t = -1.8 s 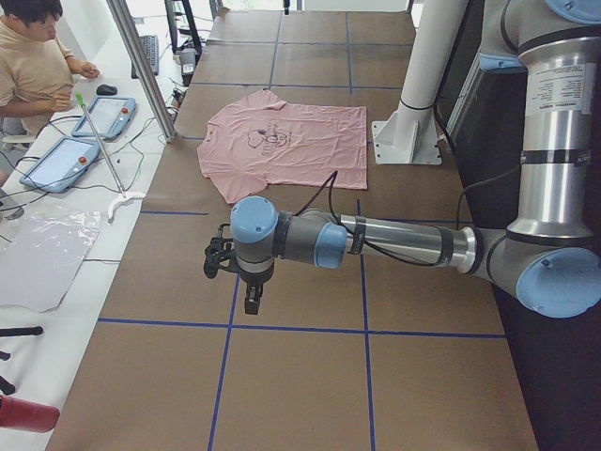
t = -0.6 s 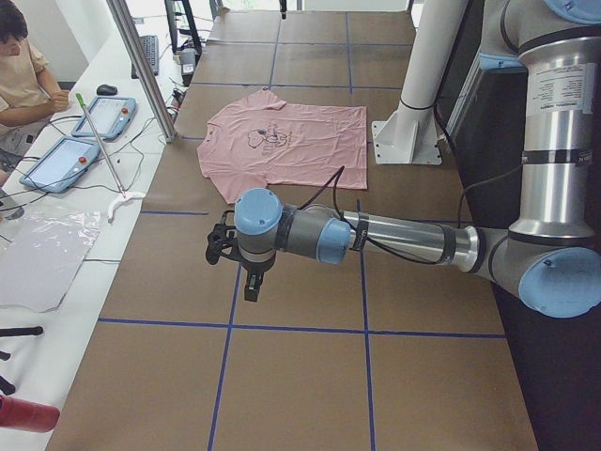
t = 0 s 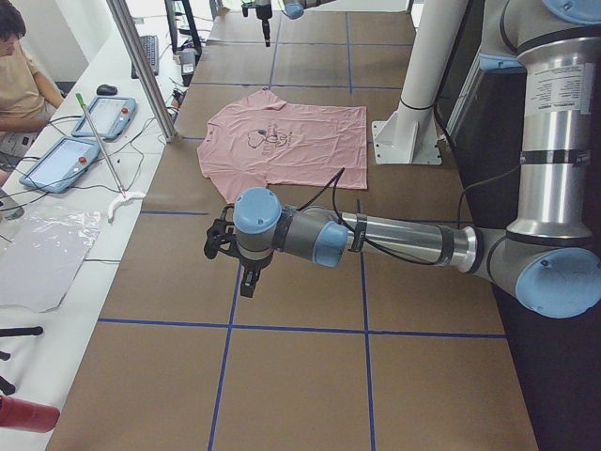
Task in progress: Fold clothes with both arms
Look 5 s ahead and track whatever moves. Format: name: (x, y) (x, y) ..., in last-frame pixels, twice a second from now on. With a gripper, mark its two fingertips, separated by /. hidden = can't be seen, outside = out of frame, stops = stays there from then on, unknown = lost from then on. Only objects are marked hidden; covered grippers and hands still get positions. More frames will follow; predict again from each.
robot's left gripper: (250, 288)/(260, 257) (251, 288)/(262, 256) (250, 288)/(261, 256) (250, 288)/(261, 256) (250, 287)/(262, 255) (251, 284)/(262, 252) (252, 281)/(262, 249) (251, 280)/(261, 248) (237, 253)/(247, 223) (232, 218)/(239, 195) (225, 212)/(231, 192)
robot's right gripper: (267, 52)/(267, 45) (256, 83)/(261, 75) (257, 92)/(263, 85) (260, 94)/(264, 88) (261, 93)/(263, 90) (261, 92)/(261, 91) (256, 101)/(256, 101) (247, 115)/(248, 114) (244, 112)/(249, 104) (267, 87)/(272, 80) (278, 76)/(283, 70)

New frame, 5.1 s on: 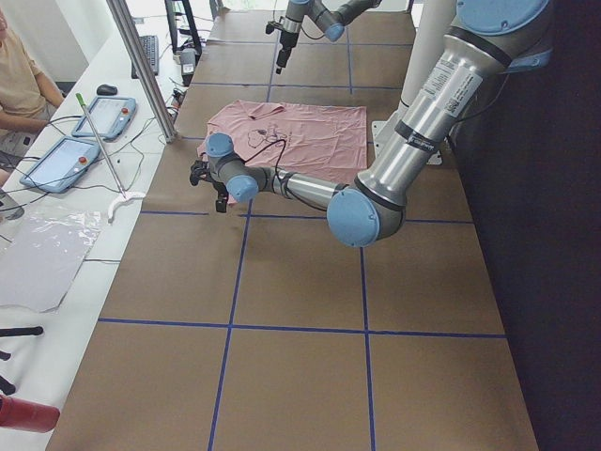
robot's left gripper: (224, 212)/(230, 192) (229, 210)/(233, 197) (231, 210)/(234, 200) (232, 203)/(232, 203) (232, 183)/(232, 182) (240, 160)/(240, 160) (231, 159)/(232, 159) (248, 147)/(249, 135) (278, 145)/(277, 125) (280, 146)/(280, 128) (283, 150)/(280, 128)
robot's right gripper: (278, 76)/(283, 70) (278, 76)/(283, 70) (278, 76)/(283, 70) (278, 76)/(283, 70) (278, 76)/(282, 70) (276, 75)/(281, 71) (278, 77)/(282, 72) (284, 83)/(289, 79) (323, 95)/(328, 91) (352, 107)/(357, 101) (359, 110)/(366, 104)

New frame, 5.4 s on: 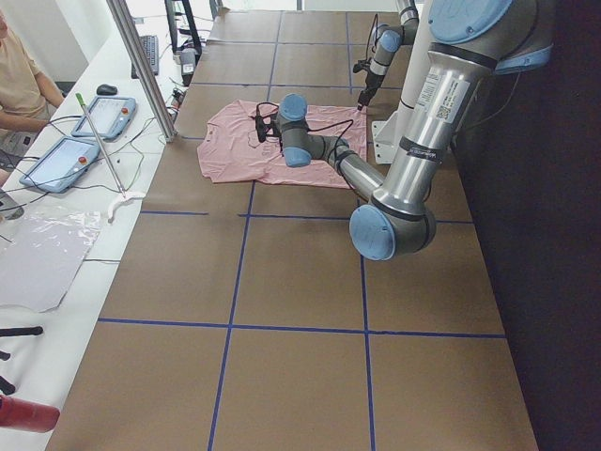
robot's left gripper: (282, 151)/(278, 129) (282, 152)/(278, 129) (284, 152)/(278, 130) (319, 164)/(312, 143) (355, 187)/(346, 170) (365, 192)/(356, 177) (365, 190)/(359, 180) (364, 188)/(361, 183) (365, 178)/(365, 178) (378, 155)/(378, 155) (336, 150)/(336, 149)
robot's right gripper: (360, 111)/(366, 106) (361, 111)/(365, 108) (362, 109)/(363, 109) (361, 107)/(361, 107) (359, 107)/(360, 107) (359, 107)/(359, 106) (359, 107)/(359, 106) (359, 106)/(359, 106) (359, 106)/(359, 105) (357, 88)/(357, 88) (317, 91)/(318, 90)

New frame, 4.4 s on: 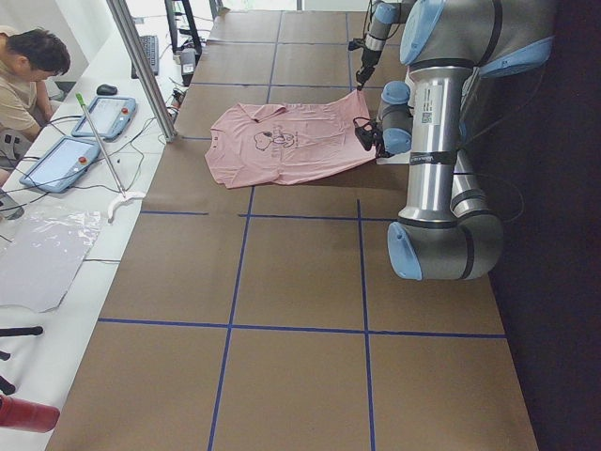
pink T-shirt: (289, 142) (277, 143) (265, 144) (258, 145) stops
robot's left gripper: (377, 157)/(377, 157) (348, 149)/(347, 149) (285, 160)/(285, 159) (251, 168)/(251, 168) (233, 177)/(233, 177) (226, 180)/(226, 180) (225, 180)/(224, 175) (223, 177)/(223, 172) (226, 179)/(225, 174) stops
robot's right gripper: (359, 92)/(359, 92) (328, 88)/(328, 87) (277, 95)/(278, 95) (248, 92)/(248, 91) (237, 101)/(237, 101) (238, 105)/(238, 104) (236, 105)/(238, 103) (232, 100)/(235, 97) (264, 107)/(270, 102) (283, 109)/(290, 103) (289, 107)/(296, 101)

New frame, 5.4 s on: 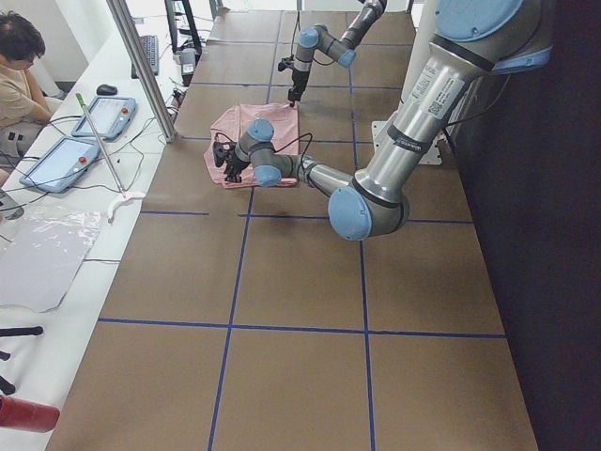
pink T-shirt: (254, 146) (254, 145) (255, 145) (279, 137) (309, 127) (322, 126) stops
robot's left gripper: (227, 181)/(226, 174) (227, 181)/(226, 174) (227, 179)/(226, 172) (228, 175)/(227, 169) (238, 170)/(237, 162) (261, 162)/(259, 153) (307, 163)/(302, 152) (326, 169)/(321, 159) (327, 172)/(321, 163) (325, 174)/(320, 166) (321, 171)/(321, 170)
robot's right gripper: (292, 109)/(298, 103) (295, 108)/(297, 106) (297, 105)/(298, 105) (318, 99)/(318, 99) (362, 95)/(362, 95) (382, 96)/(384, 92) (346, 88)/(354, 81) (321, 83)/(329, 77) stops

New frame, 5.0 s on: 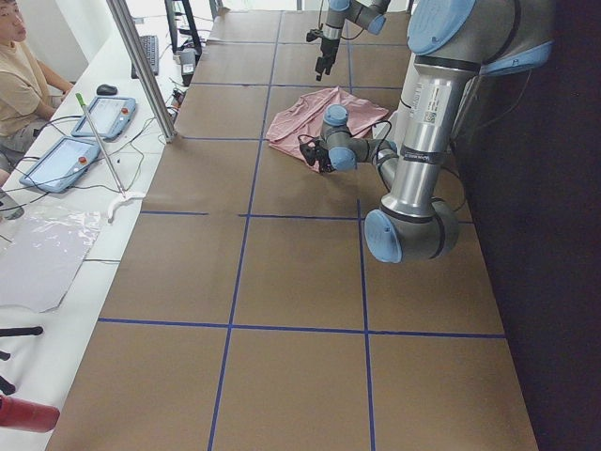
pink T-shirt: (325, 126) (315, 129) (303, 134) (290, 140) (279, 146) stops
robot's left gripper: (321, 171)/(321, 170) (297, 163)/(297, 163) (241, 157)/(241, 157) (214, 157)/(214, 155) (223, 158)/(221, 149) (226, 160)/(224, 151) stops
robot's right gripper: (319, 83)/(327, 77) (317, 83)/(325, 78) (316, 83)/(324, 78) (315, 90)/(323, 85) (326, 115)/(335, 109) (329, 124)/(337, 119) (328, 126)/(337, 119) (327, 130)/(335, 123) (327, 131)/(335, 125) (330, 129)/(332, 128) (330, 127)/(330, 127)

